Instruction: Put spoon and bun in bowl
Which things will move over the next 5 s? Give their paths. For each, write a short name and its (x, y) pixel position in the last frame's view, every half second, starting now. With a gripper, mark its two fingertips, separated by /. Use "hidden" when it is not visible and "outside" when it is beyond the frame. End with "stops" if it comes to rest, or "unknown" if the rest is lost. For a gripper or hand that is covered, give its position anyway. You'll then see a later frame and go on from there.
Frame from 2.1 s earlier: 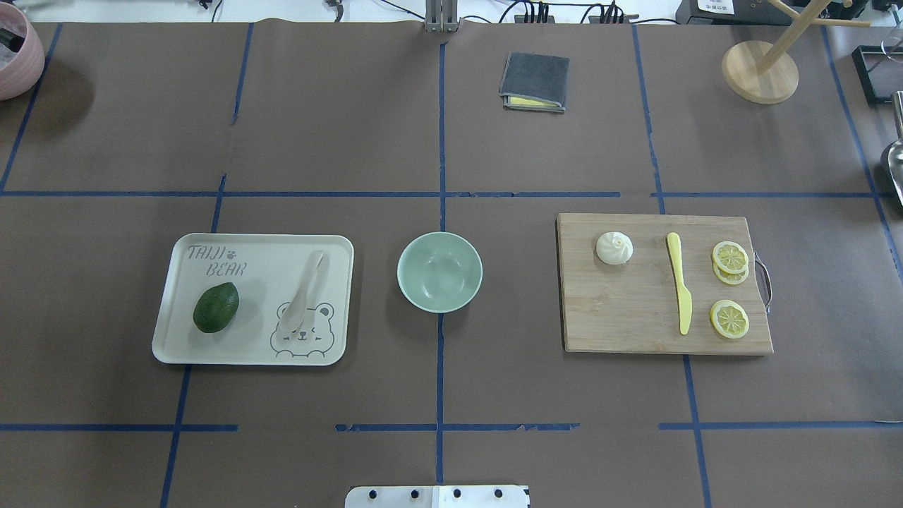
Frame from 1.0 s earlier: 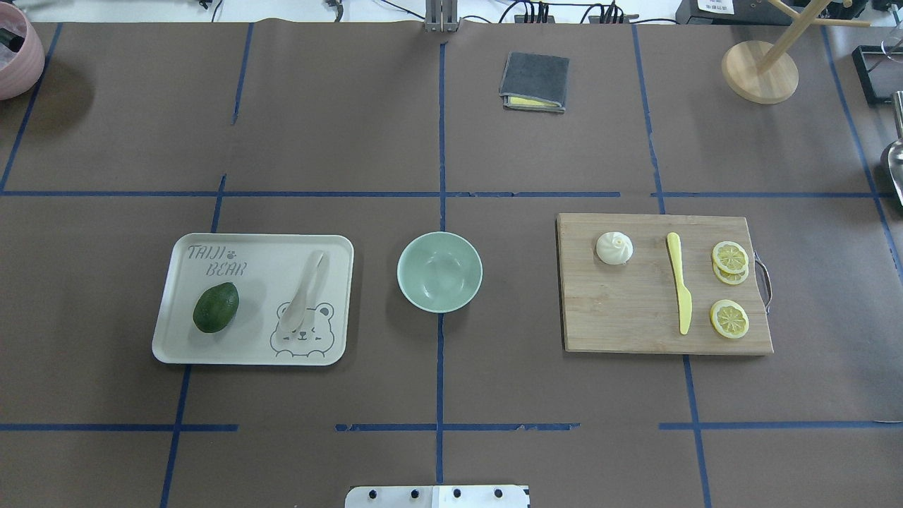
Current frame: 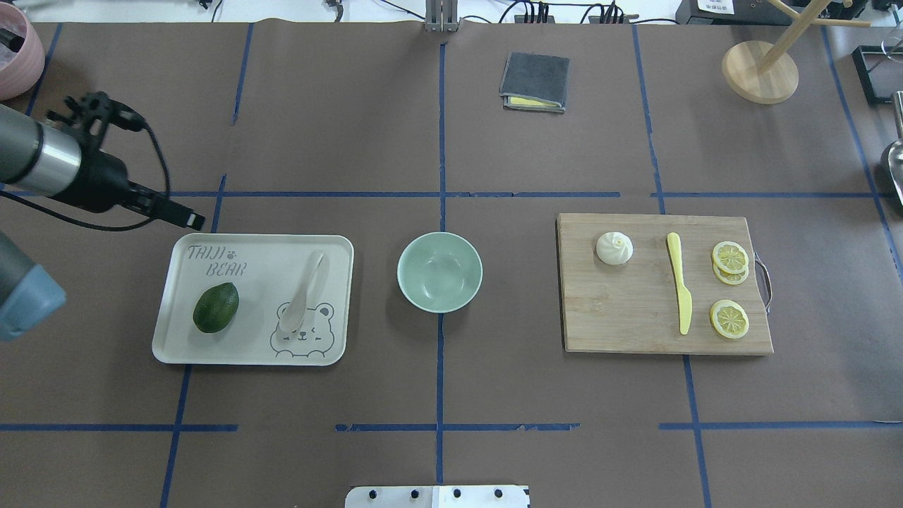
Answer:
white ceramic spoon: (302, 296) (302, 296) (302, 296) (302, 296) (303, 294) (362, 274) (420, 254) (420, 248) (422, 258) (429, 265) (429, 265)
robot's left gripper: (158, 207)/(197, 224) (255, 241)/(299, 258) (276, 266)/(319, 283) (294, 277)/(321, 289) (307, 282)/(315, 285) (362, 262)/(372, 264) (420, 240)/(430, 238) (412, 229)/(421, 225) (396, 230)/(414, 224) (398, 229)/(425, 219) (347, 216)/(375, 211)
robot's right gripper: outside outside outside outside outside outside outside outside outside outside (830, 225)/(880, 226)

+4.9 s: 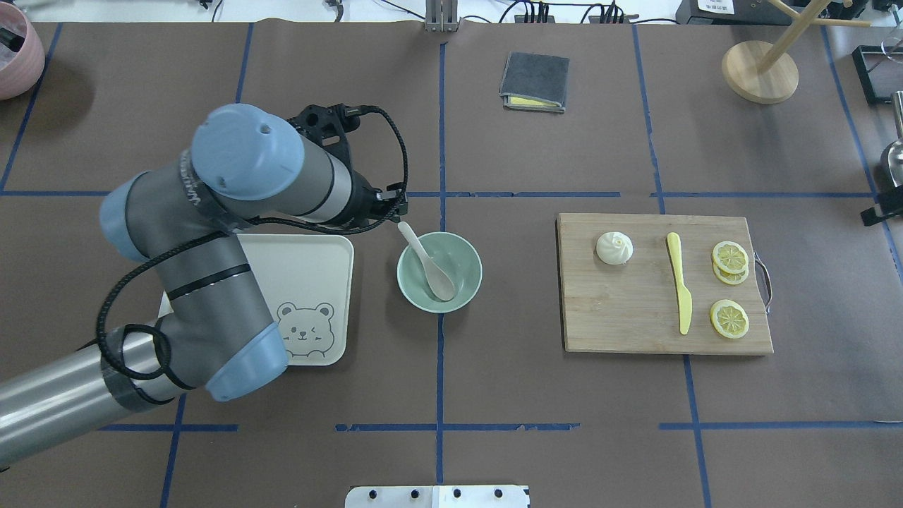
white round bun: (614, 248) (614, 248) (614, 248) (614, 248) (614, 248) (612, 248) (586, 236) (516, 245) (467, 271) (460, 276) (456, 281)
robot's left gripper: (365, 221)/(393, 215) (307, 208)/(337, 207) (296, 212)/(327, 211) (295, 215)/(326, 214) (296, 216)/(327, 215) (296, 216)/(327, 215) (294, 212)/(326, 211) (281, 213)/(313, 212) (274, 216)/(307, 215) (271, 216)/(308, 215) (246, 221)/(284, 222)
robot's right gripper: (863, 221)/outside (727, 240)/(775, 243) (620, 246)/(671, 249) (599, 245)/(649, 247) (596, 253)/(643, 254) (603, 254)/(625, 255) (584, 241)/(594, 242) (509, 247)/(519, 250) (459, 273)/(474, 278) (434, 265)/(474, 279) (496, 230)/(547, 250)

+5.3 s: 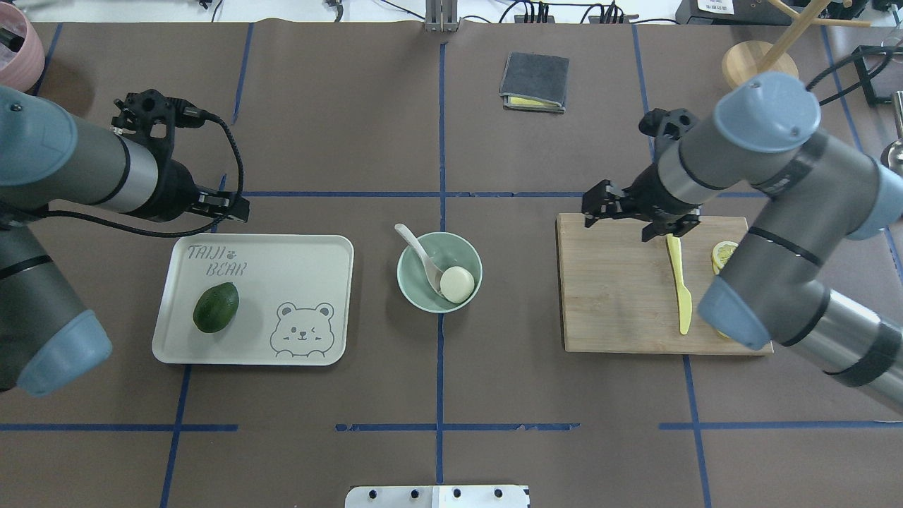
robot's left gripper: (206, 208)/(245, 215) (71, 156)/(118, 177) outside outside outside outside outside outside outside outside outside
robot's right gripper: (586, 222)/(639, 235) (760, 207)/(812, 209) outside outside outside outside outside outside outside stops

